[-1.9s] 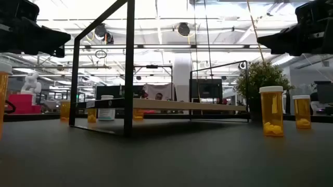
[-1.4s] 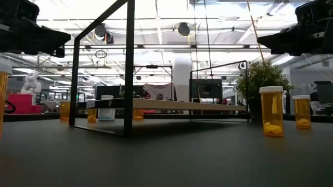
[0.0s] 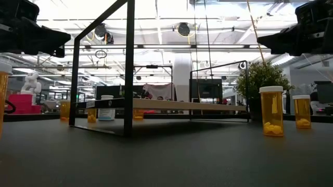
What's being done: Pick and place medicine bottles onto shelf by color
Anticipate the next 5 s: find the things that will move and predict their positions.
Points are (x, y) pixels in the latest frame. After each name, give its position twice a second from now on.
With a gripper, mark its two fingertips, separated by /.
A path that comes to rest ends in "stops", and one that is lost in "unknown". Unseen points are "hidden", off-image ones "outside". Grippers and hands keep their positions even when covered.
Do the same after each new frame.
left gripper: (70, 36)/(69, 38) (70, 36)/(69, 38) (70, 36)/(69, 38) (70, 35)/(69, 38) (70, 33)/(69, 36) (70, 32)/(69, 35) (70, 30)/(70, 34) (71, 29)/(71, 33) (73, 25)/(72, 28) (72, 16)/(71, 19) (72, 7)/(71, 10)
right gripper: (257, 39)/(258, 42) (257, 39)/(258, 42) (257, 39)/(258, 42) (257, 39)/(258, 42) (257, 39)/(258, 42) (257, 39)/(258, 42) (257, 39)/(258, 42) (258, 31)/(259, 34) (253, 17)/(253, 20) (237, 11)/(238, 14) (221, 5)/(222, 7)

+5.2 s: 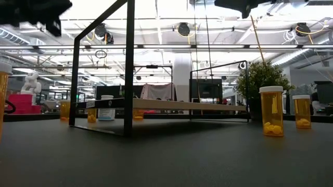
left gripper: (71, 3)/(70, 6) outside outside outside outside outside outside (133, 10)/(130, 11) (126, 32)/(122, 33) (117, 48)/(111, 49) (107, 65)/(100, 65)
right gripper: (214, 2)/(215, 5) (214, 5)/(215, 8) (215, 8)/(216, 11) (216, 13)/(217, 16) (216, 13)/(217, 16) outside outside (220, 12)/(222, 14) (221, 21)/(222, 24) stops

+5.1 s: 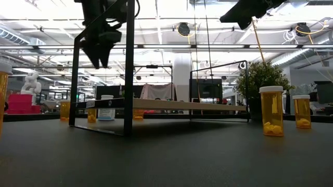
small amber pill bottle: (66, 111) (66, 111) (66, 111) (66, 111) (66, 111) (66, 111) (65, 110) (66, 107) (81, 84) (118, 53) (156, 50)
left gripper: (105, 68)/(97, 69) (87, 74)/(78, 72) (83, 86)/(72, 84) (79, 99)/(66, 96) (76, 101)/(63, 99) (74, 103)/(60, 102) (72, 105)/(59, 104) (74, 100)/(63, 99) (87, 79)/(78, 77) (122, 49)/(115, 48) (158, 45)/(154, 45)

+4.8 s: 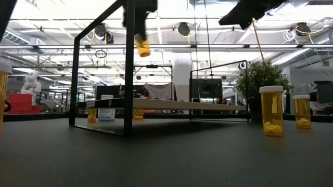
small amber pill bottle: (142, 45) (177, 56) (185, 77) (186, 91) (188, 95) (192, 96) stops
left gripper: (144, 41)/(139, 41) (179, 52)/(175, 52) (187, 73)/(184, 73) (188, 88)/(184, 87) (190, 92)/(186, 91) (193, 89)/(189, 88) (190, 70)/(186, 71) (166, 49)/(163, 51) (153, 56)/(149, 58) (148, 60)/(145, 63) (146, 62)/(143, 64)
right gripper: (219, 21)/(220, 24) (224, 29)/(226, 32) (233, 28)/(234, 31) (239, 28)/(241, 30) (239, 28)/(241, 30) (239, 28)/(241, 30) (240, 29)/(241, 31) (240, 36)/(242, 38) (240, 43)/(242, 46) (236, 43)/(238, 45) outside

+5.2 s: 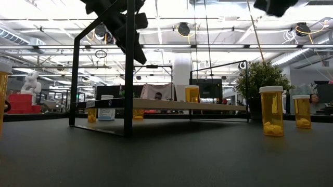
large amber pill bottle: hidden hidden hidden hidden hidden hidden (329, 81) (300, 41) (240, 18) (223, 36) (215, 58)
left gripper: (146, 62)/(143, 64) (147, 58)/(145, 62) (148, 56)/(146, 61) stops
right gripper: outside outside (332, 33)/(328, 32) (332, 57)/(325, 63) (332, 68)/(324, 74) (332, 72)/(323, 78) (332, 76)/(322, 86) (332, 29)/(304, 44) outside (221, 20)/(218, 32) (211, 48)/(213, 54)

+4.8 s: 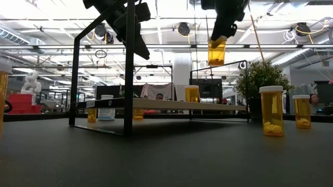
large amber pill bottle: (217, 51) (212, 69) (209, 85) (210, 88) (210, 87) (210, 85) (211, 75) (218, 75) (219, 80) (216, 85) (215, 87)
left gripper: (149, 55)/(148, 60) (149, 55)/(148, 60) (150, 54)/(148, 59) (150, 54)/(148, 59) (150, 54)/(148, 59) (150, 54)/(148, 59) (150, 53)/(149, 58) (152, 51)/(150, 57) (153, 49)/(152, 55) stops
right gripper: (213, 40)/(214, 47) (208, 60)/(210, 64) (206, 77)/(208, 79) (206, 81)/(209, 82) (206, 80)/(209, 82) (205, 76)/(208, 79) (209, 66)/(209, 69) (220, 66)/(214, 70) (223, 71)/(215, 74) (221, 77)/(212, 78) (221, 79)/(212, 81)

